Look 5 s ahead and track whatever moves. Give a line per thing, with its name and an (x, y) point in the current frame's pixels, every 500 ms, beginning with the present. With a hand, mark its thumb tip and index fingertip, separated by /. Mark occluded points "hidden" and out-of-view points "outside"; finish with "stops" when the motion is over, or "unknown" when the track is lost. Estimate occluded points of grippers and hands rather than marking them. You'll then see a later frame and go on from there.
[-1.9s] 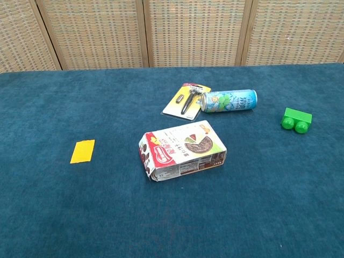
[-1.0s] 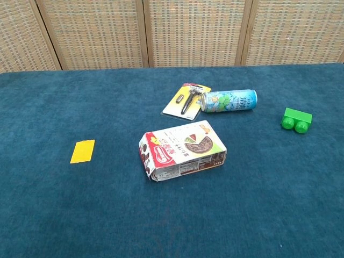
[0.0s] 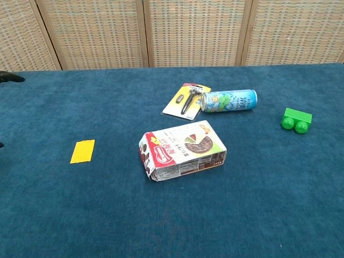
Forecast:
robot hand: (3, 145)/(24, 80) (45, 154)/(65, 98) (70, 157)/(89, 108) (78, 160)/(97, 113) (82, 165)/(101, 117) (83, 161)/(100, 117) (84, 147)/(100, 113) (85, 148)/(101, 114) (79, 151)/(92, 130) (75, 152)/(85, 142) (72, 157)/(79, 146)

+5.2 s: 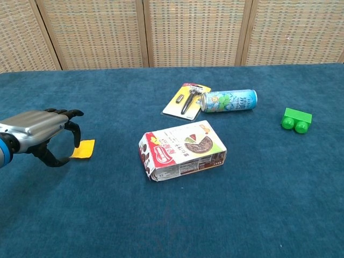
yellow piece of tape: (83, 149) (83, 149) (83, 149) (84, 148) (83, 147) (83, 147) (83, 147) (82, 143) (82, 135) (80, 128) (73, 123)
robot hand: (69, 159)/(77, 147) (71, 161)/(78, 148) (77, 158)/(83, 149) (78, 152)/(82, 150) (77, 149)/(80, 148) (76, 149)/(79, 147) (76, 146)/(78, 145) (75, 139)/(78, 138) (75, 127)/(78, 126) (74, 117)/(78, 107) (67, 111)/(76, 80)

